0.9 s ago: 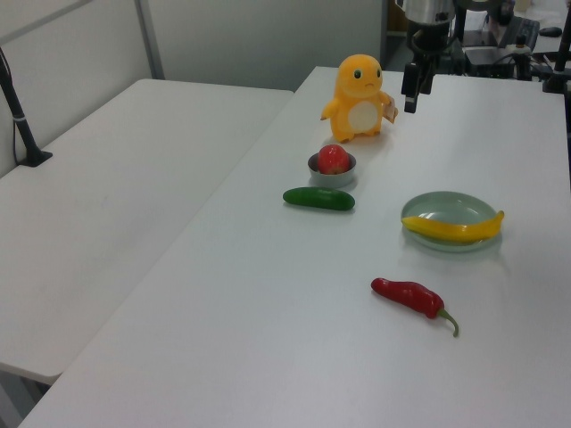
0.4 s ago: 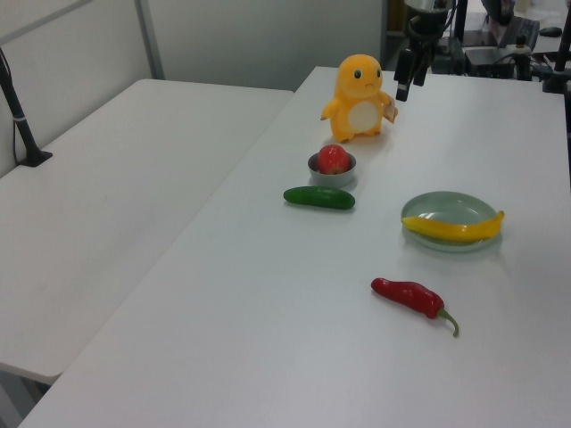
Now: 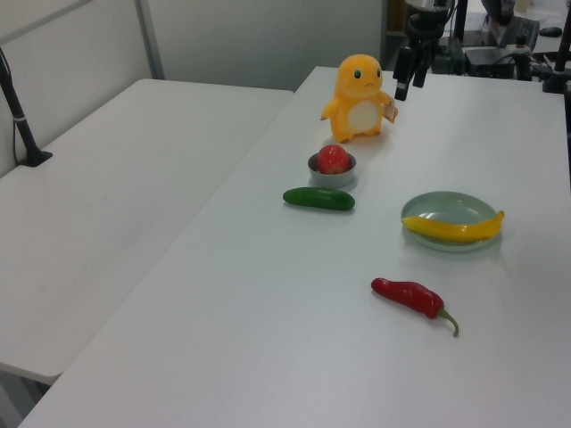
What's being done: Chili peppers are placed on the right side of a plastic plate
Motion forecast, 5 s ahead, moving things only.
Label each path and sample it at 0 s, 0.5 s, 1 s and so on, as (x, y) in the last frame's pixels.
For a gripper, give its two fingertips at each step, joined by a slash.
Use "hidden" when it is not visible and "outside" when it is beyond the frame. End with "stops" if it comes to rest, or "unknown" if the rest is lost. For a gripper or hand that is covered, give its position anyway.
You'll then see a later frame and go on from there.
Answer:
red chili pepper: (413, 299) (413, 299) (413, 299) (413, 299) (413, 299) (413, 299) (413, 299) (413, 299) (413, 298) (402, 264) (414, 211)
black robot gripper: (400, 99)/(418, 86) (427, 99)/(436, 87) (423, 117)/(433, 104) (396, 161)/(417, 146) (407, 223)/(429, 201) (404, 265)/(425, 238) (398, 290)/(419, 261) (402, 304)/(418, 281) (405, 307)/(415, 290) (395, 271)/(403, 258) (409, 218)/(414, 206)

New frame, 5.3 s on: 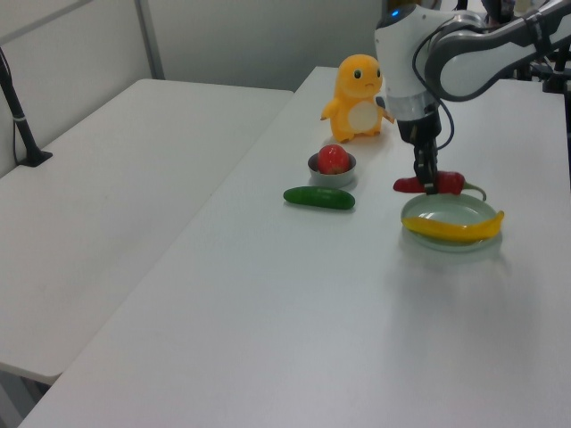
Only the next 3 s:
red chili pepper: (434, 184) (445, 158) (448, 167) (447, 178) (445, 184) stops
black robot gripper: (431, 193)/(433, 181) (442, 167)/(443, 155) (444, 175)/(445, 164) (442, 184)/(444, 171) (431, 176)/(438, 152) (391, 137)/(409, 117) (384, 125)/(404, 108)

